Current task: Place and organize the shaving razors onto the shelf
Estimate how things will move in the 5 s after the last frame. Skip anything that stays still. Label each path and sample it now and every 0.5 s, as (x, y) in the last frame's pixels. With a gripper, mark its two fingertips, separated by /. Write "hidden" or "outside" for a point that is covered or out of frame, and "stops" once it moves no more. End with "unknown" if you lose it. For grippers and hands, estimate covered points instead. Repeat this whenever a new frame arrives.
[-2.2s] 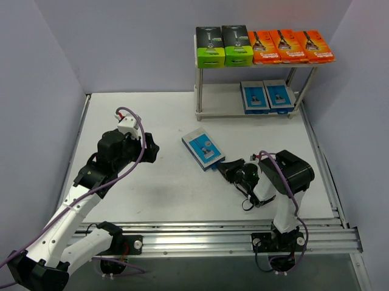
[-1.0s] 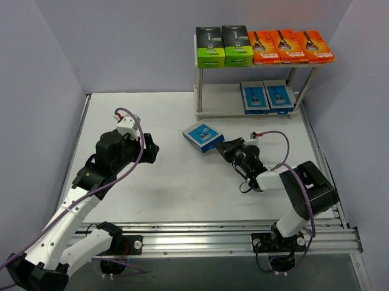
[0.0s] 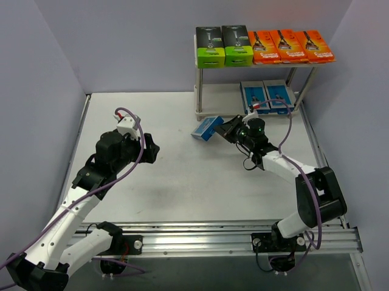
blue razor box: (207, 129) (211, 122) (212, 116) (216, 115) (220, 109) (224, 104) (223, 102) (225, 103) (227, 105) (229, 112) (227, 119)
robot's right gripper: (214, 127)/(215, 128) (214, 120)/(215, 121) (213, 114)/(214, 115) (217, 112)/(218, 113) (224, 106)/(225, 107) (227, 100)/(228, 101) (227, 99)/(227, 100) (228, 98)/(228, 99) (234, 102)/(235, 103) (238, 114)/(239, 115) (240, 129)/(241, 131)

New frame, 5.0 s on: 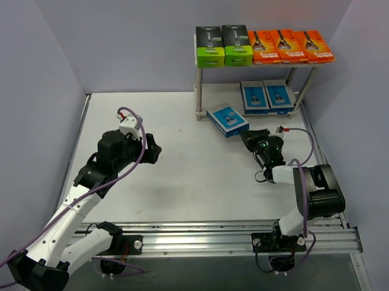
blue razor box: (227, 120) (230, 119) (230, 117) (229, 116) (227, 110) (226, 105) (226, 101) (227, 100) (230, 100) stops
robot's left gripper: (142, 144)/(160, 148) (142, 145)/(161, 148) (144, 145)/(162, 149) (144, 146)/(163, 149) (146, 146)/(164, 150) (146, 147)/(165, 151) (148, 148)/(167, 153) stops
robot's right gripper: (240, 130)/(241, 131) (242, 129)/(242, 130) (244, 127)/(244, 129) (236, 129)/(236, 131) (232, 125)/(232, 126) (230, 118)/(230, 120) (229, 115)/(229, 116) (229, 115)/(229, 116) (233, 114)/(233, 115) stops

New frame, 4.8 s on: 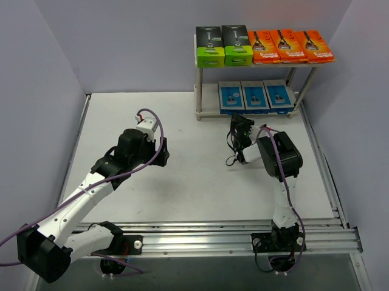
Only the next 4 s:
robot's left gripper: (150, 150)/(169, 154) (149, 150)/(168, 154) (149, 150)/(168, 154) (147, 148)/(166, 152) (137, 142)/(158, 146) (127, 141)/(149, 143) (129, 143)/(151, 146) (123, 145)/(146, 147) (114, 146)/(137, 145)
robot's right gripper: (235, 112)/(235, 113) (233, 112)/(233, 116) (234, 112)/(233, 118) (239, 99)/(238, 110) (236, 92)/(246, 103) (249, 110)/(273, 114) (262, 134)/(289, 138) (255, 139)/(281, 142) (253, 140)/(279, 145)

